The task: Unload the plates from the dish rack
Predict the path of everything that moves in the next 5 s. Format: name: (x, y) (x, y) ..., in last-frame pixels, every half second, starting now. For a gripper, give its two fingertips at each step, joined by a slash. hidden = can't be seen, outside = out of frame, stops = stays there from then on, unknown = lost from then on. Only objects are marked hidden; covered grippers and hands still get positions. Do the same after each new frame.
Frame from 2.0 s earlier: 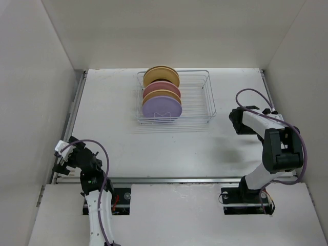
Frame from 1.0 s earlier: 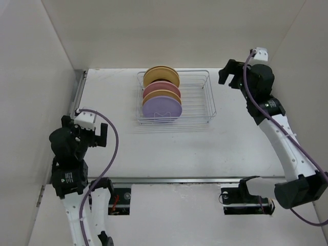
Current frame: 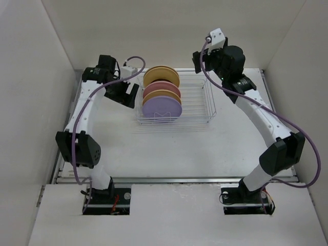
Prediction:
purple plate: (162, 109) (162, 109) (162, 108) (163, 108) (163, 108) (162, 109) (162, 109) (162, 107) (165, 106) (167, 112) (162, 151)
robot's left gripper: (120, 100)/(133, 107) (135, 104)/(143, 105) (138, 105)/(139, 105) (138, 105)/(139, 105) (138, 105)/(139, 105) (138, 105)/(139, 105) (138, 105)/(139, 105) (138, 105)/(139, 105) (138, 105)/(139, 105) (137, 105)/(139, 105) (134, 92)/(139, 93)
robot's right gripper: (193, 58)/(211, 49) (173, 90)/(179, 82) (169, 101)/(175, 92) (171, 97)/(172, 94) (170, 99)/(177, 89) (171, 96)/(178, 86) (171, 99)/(174, 93) (171, 102)/(173, 99) (175, 92)/(177, 89) (178, 96)/(179, 96) (169, 138)/(169, 138)

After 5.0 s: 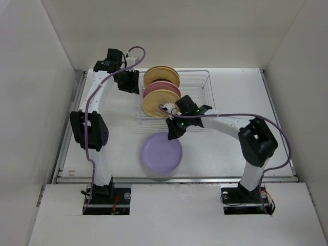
plain yellow plate: (162, 103) (162, 103) (162, 103) (163, 97) (166, 96) (166, 139) (162, 150) (161, 156) stops
robot's left gripper: (134, 92)/(139, 93) (143, 91)/(151, 97) (147, 95)/(151, 99) (147, 93)/(148, 94) (149, 84)/(150, 85) (152, 130)/(153, 131) (148, 137)/(150, 143) (140, 113)/(146, 118) (131, 108)/(139, 110) (137, 109)/(139, 110) (137, 109)/(138, 110)
robot's right gripper: (169, 138)/(169, 138) (167, 135)/(172, 130) (179, 97)/(190, 92) (211, 89)/(223, 91) (208, 97)/(219, 99) (208, 97)/(218, 98) (208, 100)/(216, 101) (211, 101)/(213, 101) (209, 96)/(224, 98) (170, 94)/(177, 89) (170, 97)/(177, 92)

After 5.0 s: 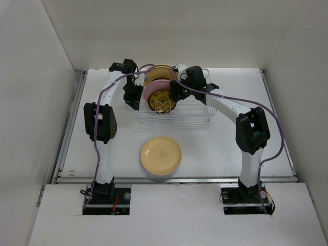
small brown-rimmed yellow patterned plate: (162, 101) (158, 100) (160, 101) (165, 102) (162, 99) (168, 93) (167, 95) (185, 89) (200, 133) (204, 149) (204, 151)
pink plate: (162, 93) (161, 92) (166, 94) (167, 93) (165, 94) (167, 92) (167, 94) (167, 96) (167, 96) (168, 91) (169, 91)
robot's left gripper: (137, 109)/(138, 110) (137, 108)/(138, 109) (140, 109)/(141, 109) (140, 109)/(141, 109) (140, 109)/(141, 109) (141, 109)/(142, 109) (140, 109)/(142, 108) (131, 101)/(141, 101) (141, 83)/(150, 88) (151, 91)/(153, 92) (150, 88)/(151, 89)
robot's right gripper: (170, 97)/(177, 93) (170, 101)/(172, 100) (175, 103)/(176, 103) (172, 100)/(178, 96) (174, 94)/(174, 94) (180, 89)/(180, 89) (179, 90)/(179, 90) (194, 85)/(194, 85) (215, 142)/(215, 142) (215, 157)/(215, 157) (214, 154)/(217, 155)

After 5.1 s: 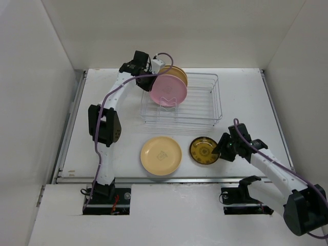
robot's left gripper: (150, 89)/(151, 89) (149, 90)/(150, 91) (148, 91)/(151, 93) (149, 91)/(152, 92) (149, 89)/(151, 90) (150, 80)/(151, 81) (139, 78)/(151, 84) (135, 99)/(145, 102) (141, 104)/(142, 104) stops
robot's right gripper: (212, 152)/(219, 157) (209, 147)/(223, 155) (216, 112)/(231, 120) (212, 101)/(228, 107) (211, 100)/(223, 103) (209, 101)/(221, 105) (210, 92)/(227, 93) (178, 97)/(189, 89) (184, 93)/(184, 93) (187, 81)/(188, 80) (178, 89)/(179, 88)

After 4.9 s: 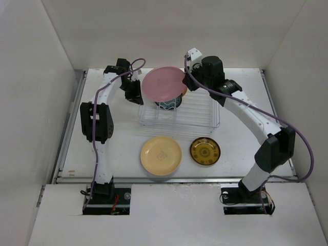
pink plate: (164, 84) (160, 143) (161, 154) stops
small teal patterned plate: (168, 99) (168, 98) (168, 97) (168, 97) (168, 97) (168, 97) (166, 96) (164, 93) (162, 91) (166, 85) (176, 99)
robot's right gripper: (183, 81)/(183, 80) (174, 139)/(174, 138) (171, 148)/(180, 138) (169, 124)/(171, 121) (169, 158)/(170, 156) (169, 154)/(171, 152) (159, 109)/(174, 98) (170, 93)/(177, 89) (172, 89)/(172, 89) (175, 81)/(176, 80) (190, 99)/(190, 99)

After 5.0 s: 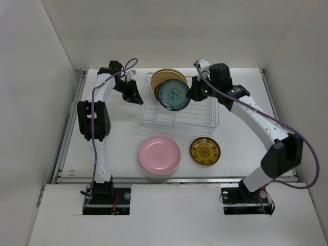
small teal patterned plate: (174, 95) (195, 141) (208, 145) (205, 150) stops
small brown-rimmed yellow patterned plate: (168, 94) (167, 93) (166, 94) (165, 94) (165, 94) (165, 94) (165, 94) (162, 92) (160, 88) (165, 83) (175, 89)
robot's right gripper: (188, 95)/(188, 95) (208, 147)/(208, 147) (218, 152)/(218, 152) (214, 149)/(225, 159) (193, 106)/(208, 107) (163, 85)/(173, 78) (168, 86)/(171, 84) (169, 84)/(169, 84) (169, 83)/(169, 83) (172, 82)/(172, 82) (193, 102)/(193, 102)

